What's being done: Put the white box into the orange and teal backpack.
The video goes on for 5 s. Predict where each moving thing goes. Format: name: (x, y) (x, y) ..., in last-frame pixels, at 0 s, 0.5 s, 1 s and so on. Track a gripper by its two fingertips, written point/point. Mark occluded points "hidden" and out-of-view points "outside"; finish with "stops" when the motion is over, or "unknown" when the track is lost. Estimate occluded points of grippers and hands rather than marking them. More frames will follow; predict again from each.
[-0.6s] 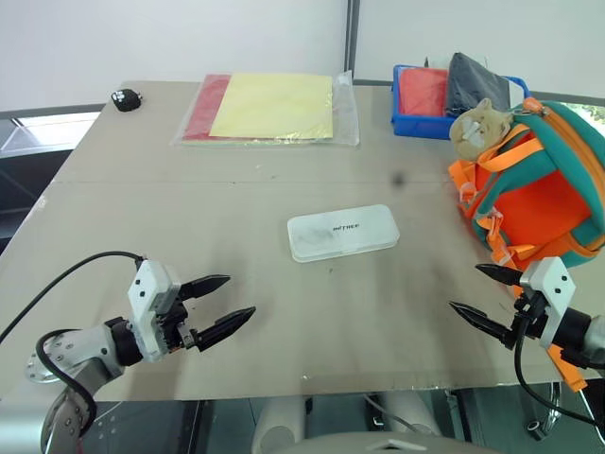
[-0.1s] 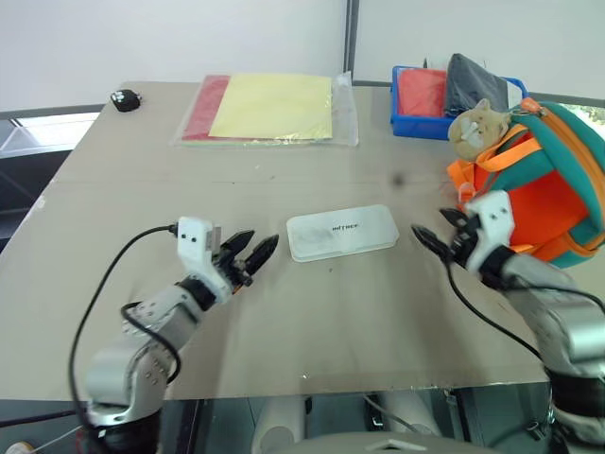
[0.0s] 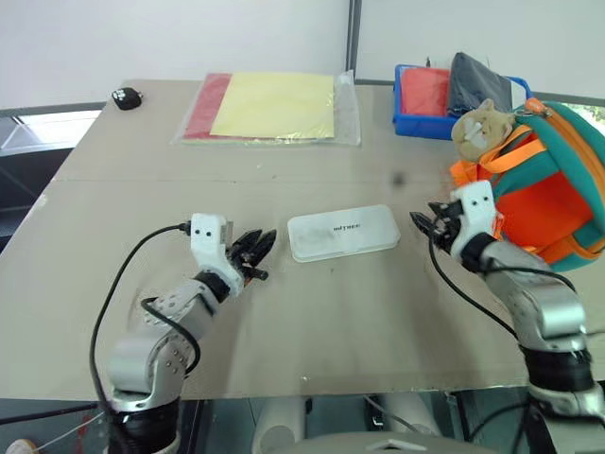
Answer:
white plastic box: (343, 233) (339, 245) (334, 258) (327, 264) (316, 256) (310, 222) (282, 174) (232, 138) (170, 136) (194, 188) (237, 186)
orange and teal backpack: (539, 184) (539, 184) (539, 184) (539, 184) (539, 184) (533, 180) (504, 161) (444, 149) (355, 183) (361, 182) (378, 186)
tan plush keychain: (479, 131) (479, 131) (479, 131) (479, 131) (479, 131) (473, 125) (441, 96) (377, 96) (292, 209) (339, 218) (344, 218)
left gripper: (262, 230)/(277, 230) (256, 246)/(268, 245) (251, 263)/(259, 261) (263, 268)/(268, 266) (281, 259)/(287, 255) (293, 227)/(299, 221) (271, 184)/(276, 176) (227, 151)/(230, 141) (161, 157)/(165, 147) (179, 198)/(188, 201) (220, 189)/(229, 204)
right gripper: (428, 203)/(409, 213) (416, 220)/(403, 227) (404, 238)/(396, 241) (399, 241)/(391, 246) (438, 218)/(411, 231) (478, 186)/(444, 195) (446, 130)/(429, 132) (396, 111)/(389, 111) (353, 190)/(347, 195) (366, 181)/(361, 186) (370, 195)/(365, 202)

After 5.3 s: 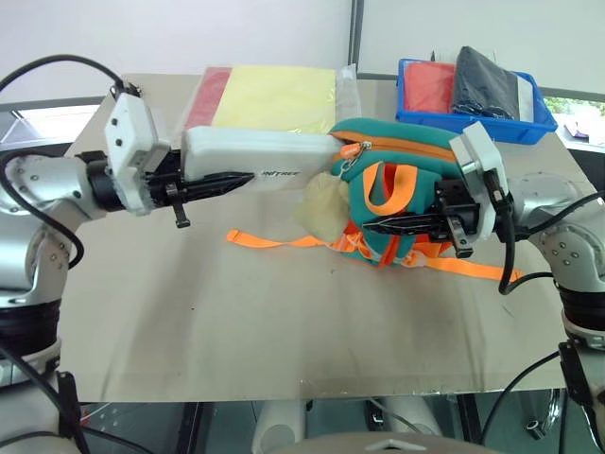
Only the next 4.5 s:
orange and teal backpack: (397, 191) (403, 198) (410, 205) (385, 202) (360, 195) (353, 194) (351, 193) (344, 180) (336, 147) (355, 138)
tan plush keychain: (326, 206) (324, 215) (322, 224) (324, 239) (329, 244) (320, 235) (330, 230) (319, 205) (236, 222) (259, 203)
left gripper: (248, 161)/(255, 176) (301, 168)/(307, 184) (355, 175)/(359, 192) (339, 188)/(346, 208) (313, 209)/(325, 232) (264, 208)/(277, 209) (306, 218)/(321, 220) (305, 206)/(314, 201) (227, 222)/(233, 218) (242, 201)/(263, 199)
right gripper: (369, 217)/(362, 226) (369, 224)/(363, 232) (369, 231)/(364, 239) (370, 223)/(364, 229) (367, 212)/(362, 218) (361, 208)/(355, 213) (360, 208)/(354, 213) (363, 183)/(357, 186) (376, 121)/(371, 124) (393, 120)/(388, 123)

